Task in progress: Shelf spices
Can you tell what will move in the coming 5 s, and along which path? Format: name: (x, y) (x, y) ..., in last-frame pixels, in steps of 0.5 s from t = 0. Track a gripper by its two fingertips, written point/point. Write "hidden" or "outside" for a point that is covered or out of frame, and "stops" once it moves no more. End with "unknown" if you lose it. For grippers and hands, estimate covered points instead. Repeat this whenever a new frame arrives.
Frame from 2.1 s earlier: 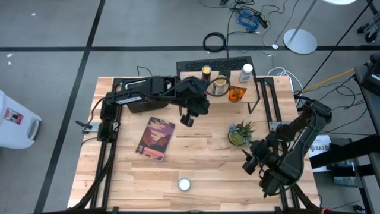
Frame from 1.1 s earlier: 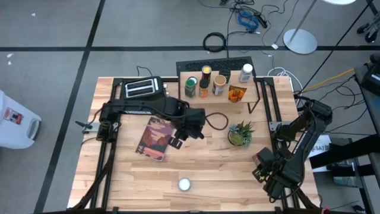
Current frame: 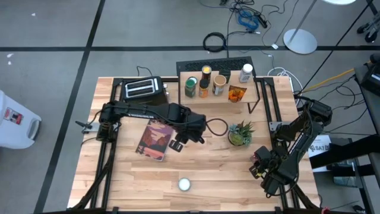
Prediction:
red-lidded spice container: (257, 159) (254, 160) (246, 155) (239, 132) (236, 104) (243, 77) (243, 63) (239, 61) (239, 62) (239, 64) (237, 69)
robot's left gripper: (191, 134)/(188, 139) (188, 127)/(186, 131) (185, 128)/(183, 133) (184, 130)/(181, 135) (187, 129)/(184, 134) (187, 124)/(185, 128) (187, 120)/(185, 125) (187, 113)/(185, 118) stops
robot's right gripper: (257, 161)/(264, 156) (255, 163)/(261, 158) (248, 160)/(253, 152) (237, 138)/(243, 130) (236, 111)/(242, 102) (244, 81)/(249, 71) (248, 66)/(252, 57) (244, 61)/(247, 52) (242, 62)/(244, 54) (240, 66)/(241, 58) (238, 71)/(239, 63)

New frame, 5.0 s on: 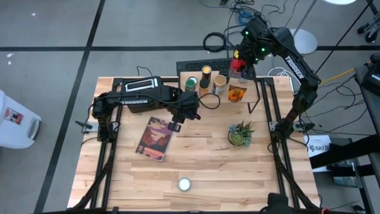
red-lidded spice container: (237, 68) (239, 76) (238, 78) (237, 80) stops
robot's right gripper: (238, 70)/(239, 62) (240, 77)/(240, 70) (238, 79)/(238, 72) (238, 82)/(238, 75) (237, 82)/(238, 75) (237, 82)/(238, 75) (237, 82)/(238, 75) (237, 82)/(238, 75) (237, 84)/(239, 75) (238, 80)/(240, 71) (238, 74)/(241, 64)

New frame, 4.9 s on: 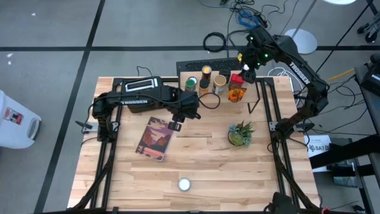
robot's left gripper: (186, 112)/(184, 117) (186, 109)/(184, 114) (174, 96)/(174, 102) (154, 87)/(154, 94) (143, 96)/(143, 103) (144, 108)/(144, 114) (152, 112)/(152, 118) (157, 114)/(156, 120) stops
robot's right gripper: (238, 75)/(241, 65) (237, 67)/(240, 57) (242, 58)/(245, 46) (271, 69)/(273, 54) (292, 94)/(292, 78) (285, 116)/(282, 101) (268, 119)/(266, 106) (254, 112)/(253, 101) (245, 114)/(245, 103) (240, 117)/(241, 106) (236, 119)/(238, 108)

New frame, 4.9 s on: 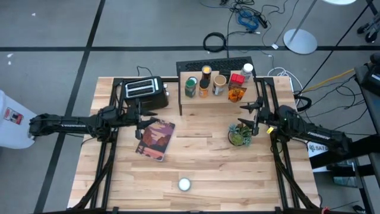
robot's right gripper: (237, 118)/(239, 107) (236, 118)/(238, 106) (239, 118)/(240, 106) (242, 118)/(243, 107) (239, 122)/(240, 112) (239, 127)/(238, 118) stops

